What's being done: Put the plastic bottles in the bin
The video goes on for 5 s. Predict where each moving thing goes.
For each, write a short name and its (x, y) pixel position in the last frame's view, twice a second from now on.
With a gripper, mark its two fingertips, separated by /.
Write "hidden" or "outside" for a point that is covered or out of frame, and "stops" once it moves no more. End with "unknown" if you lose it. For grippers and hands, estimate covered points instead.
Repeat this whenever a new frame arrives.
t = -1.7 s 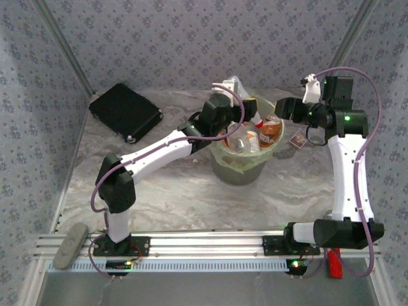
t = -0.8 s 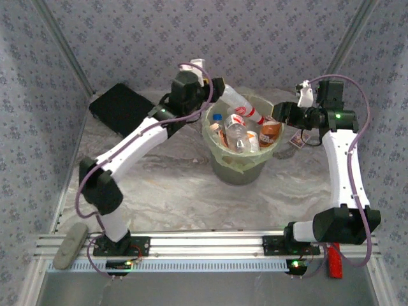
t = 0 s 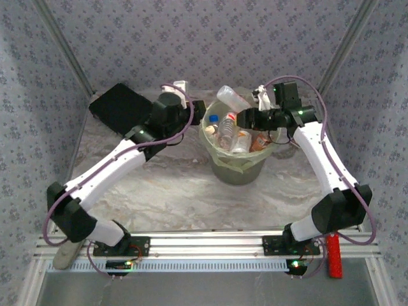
bin with green liner: (239, 138) (241, 138) (237, 138) (202, 141) (177, 147) (170, 147) (193, 138) (210, 133) stops
clear bottle with red cap: (238, 105) (238, 105) (234, 105) (192, 109) (159, 119) (150, 119) (181, 106) (203, 100) (203, 101) (200, 108) (198, 115)
clear bottle with red label: (227, 131) (228, 130) (225, 130) (191, 137) (167, 146) (161, 146) (184, 134) (201, 126) (201, 127) (206, 123) (211, 121)
bottle with orange-brown label: (260, 142) (261, 141) (257, 141) (224, 139) (198, 140) (191, 138) (215, 133) (233, 131) stops
bottle with white and orange label: (241, 142) (241, 142) (238, 143) (208, 145) (184, 149) (179, 148) (201, 140) (216, 135) stops
bottle with blue cap: (215, 125) (217, 124) hidden hidden hidden (144, 151) (168, 135) (185, 124) (185, 124) (188, 131) (191, 138)
brown bottle with cream cap: (214, 136) (215, 134) (212, 134) (177, 147) (154, 159) (149, 159) (171, 143) (187, 134) (186, 134) (192, 140) (197, 145)
robot's left gripper: (194, 103)/(202, 103) (198, 110)/(208, 110) (203, 115)/(213, 115) (168, 120)/(178, 118) (113, 141)/(123, 135) (124, 137)/(134, 132) (166, 110)/(174, 107) (170, 105)/(181, 102) (180, 59)/(189, 57) (193, 88)/(196, 88) (188, 97)/(192, 97)
robot's right gripper: (236, 121)/(243, 122) (270, 102)/(282, 104) (263, 120)/(273, 123) (224, 120)/(234, 120) (173, 119)/(181, 118) (184, 115)/(188, 114) (232, 109)/(236, 109) (239, 99)/(252, 98) (239, 113)/(251, 112) (240, 115)/(252, 115) (240, 102)/(252, 101)

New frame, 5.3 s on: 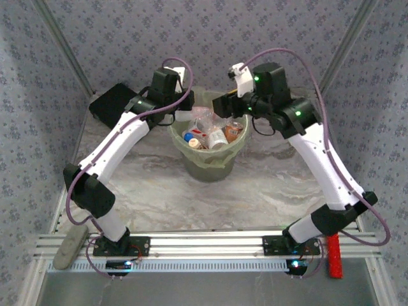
clear bottle with red cap: (198, 115) (198, 115) (198, 112) (198, 110) (198, 110) (197, 108) (197, 105) (194, 105) (193, 105) stops
clear bottle with red label: (210, 122) (203, 127) (201, 125) (197, 122) (196, 121) (193, 118) (188, 115) (187, 119) (187, 121) stops
clear bottle with purple label: (296, 142) hidden hidden (296, 142) (297, 141) (298, 139) (298, 139) (298, 139) (276, 134) (248, 127) (221, 120)
robot's left gripper: (188, 97)/(191, 97) (184, 97)/(188, 97) (181, 89)/(192, 89) (150, 97)/(172, 95) (121, 134)/(144, 127) (120, 136)/(141, 127) (121, 137)/(142, 128) (124, 139)/(144, 131) (126, 139)/(146, 131) (118, 134)/(141, 126) (105, 157)/(129, 152)
robot's right gripper: (215, 102)/(229, 96) (223, 111)/(235, 107) (226, 98)/(241, 95) (264, 106)/(286, 106) (222, 111)/(243, 101) (195, 121)/(215, 107) (220, 113)/(241, 105) (197, 96)/(216, 87) (195, 104)/(215, 95) (223, 97)/(247, 89) (279, 135)/(302, 138)

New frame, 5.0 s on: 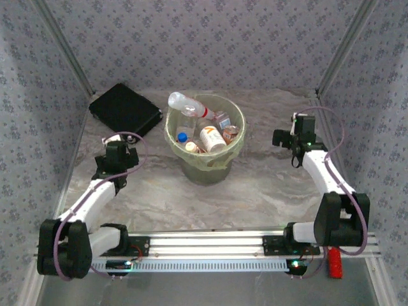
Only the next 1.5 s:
robot's left gripper: (105, 158)/(129, 152) (112, 151)/(134, 148) (112, 149)/(134, 146) (111, 148)/(133, 144)
robot's right gripper: (279, 135)/(302, 139) (277, 146)/(299, 149) (274, 146)/(295, 147) (273, 145)/(295, 146)

